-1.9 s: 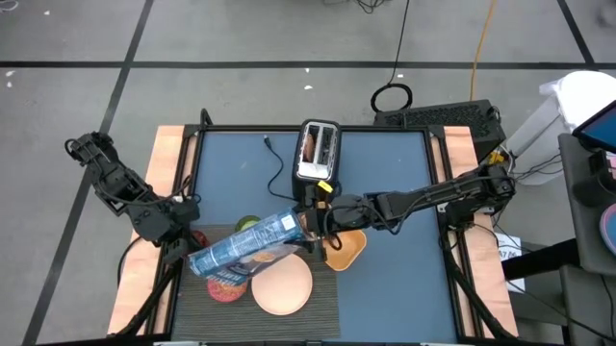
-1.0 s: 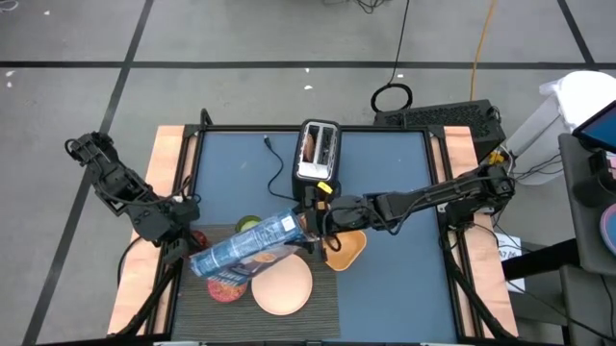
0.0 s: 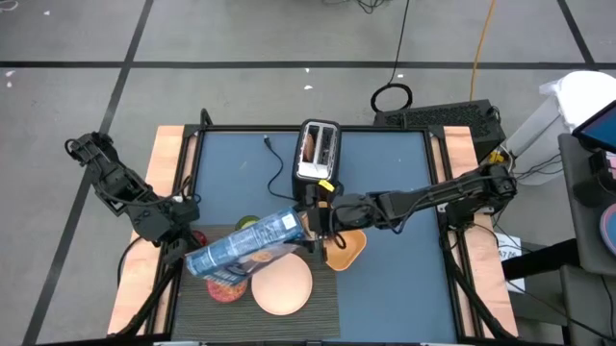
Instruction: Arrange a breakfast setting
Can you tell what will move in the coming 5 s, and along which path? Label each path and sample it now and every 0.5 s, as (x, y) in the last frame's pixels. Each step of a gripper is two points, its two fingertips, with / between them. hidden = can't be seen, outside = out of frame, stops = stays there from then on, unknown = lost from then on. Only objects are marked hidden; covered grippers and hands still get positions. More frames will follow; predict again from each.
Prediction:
blue cereal box: (245, 248) (247, 248) (248, 248) (248, 248) (248, 247) (248, 241) (249, 237) (252, 239) (255, 241) (269, 218) (286, 180)
robot's right gripper: (283, 239)/(282, 213) (283, 239)/(282, 213) (284, 240)/(282, 214) (285, 240)/(283, 214) (285, 239)/(284, 213) (289, 235)/(288, 208) (289, 230)/(290, 204) (289, 233)/(289, 207) (296, 231)/(295, 207) (311, 214)/(312, 192) (334, 188)/(335, 167)

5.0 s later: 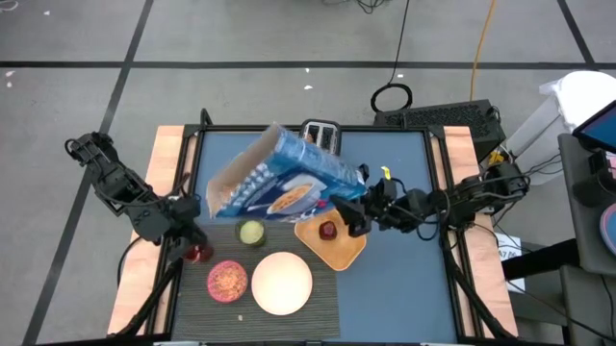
blue cereal box: (286, 180) (293, 160) (297, 153) (298, 157) (299, 161) (297, 162) (290, 160) (283, 161) (284, 159) (286, 158) (291, 151)
robot's left gripper: (206, 238)/(207, 242) (219, 214)/(220, 218) (222, 203)/(224, 207) (231, 193)/(233, 198) (249, 184)/(252, 191) (257, 178)/(259, 187) (249, 171)/(251, 179) (243, 166)/(245, 175) (242, 164)/(245, 173) (240, 160)/(244, 178) (227, 157)/(231, 175)
robot's right gripper: (334, 188)/(335, 167) (340, 169)/(341, 150) (346, 167)/(346, 147) (346, 167)/(347, 147) (346, 167)/(346, 147) (343, 169)/(343, 149) (334, 173)/(335, 153) (329, 179)/(329, 160) (329, 180)/(328, 161) (332, 178)/(331, 159) (344, 171)/(341, 152)

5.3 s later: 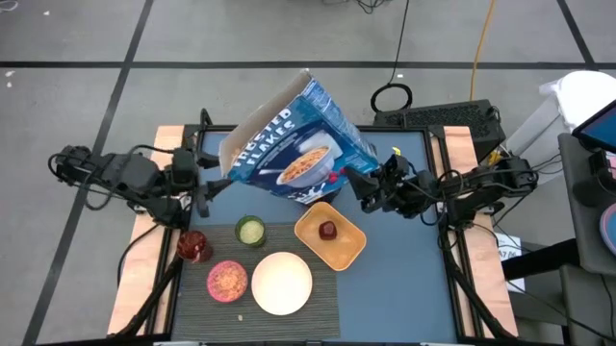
robot's left gripper: (236, 161)/(240, 179) (255, 160)/(263, 184) (267, 156)/(278, 186) (274, 159)/(284, 190) (276, 160)/(285, 192) (276, 156)/(285, 189) (276, 156)/(285, 188) (278, 163)/(283, 181) (277, 162)/(282, 181) (277, 162)/(282, 180) (271, 156)/(276, 173)

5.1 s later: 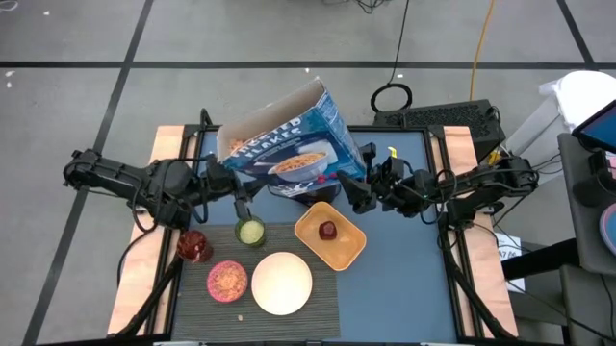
blue cereal box: (292, 143) (278, 128) (255, 102) (237, 94) (222, 99) (231, 121) (230, 135) (231, 140) stops
robot's left gripper: (270, 157)/(275, 172) (265, 153)/(270, 168) (239, 131)/(247, 145) (209, 114)/(220, 124) (203, 124)/(215, 131) (216, 146)/(227, 151) (218, 159)/(229, 163) (220, 163)/(229, 167) (220, 163)/(230, 168) (217, 163)/(235, 171) (215, 161)/(236, 171)

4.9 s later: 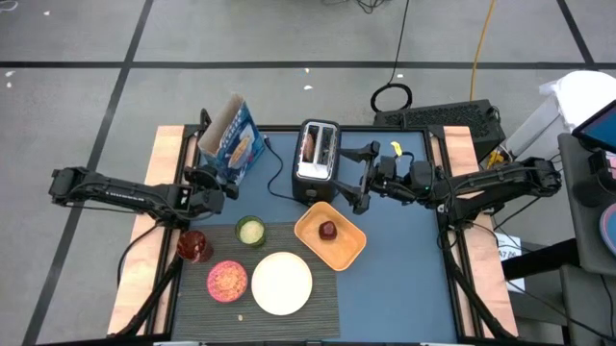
robot's left gripper: (215, 162)/(236, 171) (216, 159)/(237, 169) (218, 154)/(239, 165) (219, 148)/(241, 159) (218, 143)/(241, 154) (218, 139)/(241, 151) (218, 133)/(242, 145) (218, 128)/(242, 141) (224, 130)/(247, 145) (245, 132)/(263, 147) (272, 131)/(291, 148)
robot's right gripper: (330, 179)/(337, 151) (330, 179)/(337, 151) (330, 179)/(337, 151) (330, 179)/(337, 151) (330, 179)/(337, 151) (330, 179)/(337, 151) (330, 179)/(337, 151) (330, 179)/(337, 151) (330, 179)/(337, 151) (329, 170)/(339, 145) (345, 165)/(357, 140)

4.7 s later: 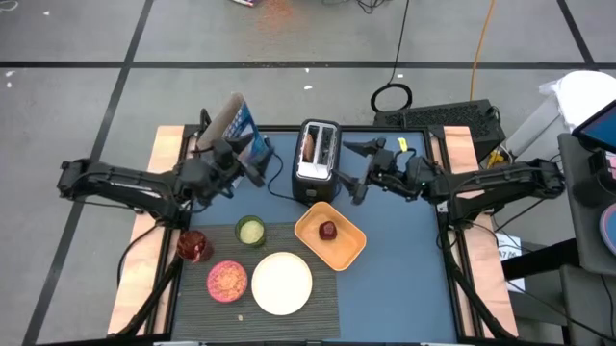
robot's left gripper: (257, 133)/(275, 149) (285, 133)/(305, 148) (297, 139)/(320, 150) (297, 144)/(319, 151) (302, 145)/(316, 149) (304, 145)/(315, 147) (306, 146)/(312, 147) (307, 146)/(312, 147) (307, 145)/(312, 147) (309, 146)/(310, 146) (304, 134)/(305, 135)
robot's right gripper: (332, 169)/(343, 144) (353, 166)/(364, 141) stops

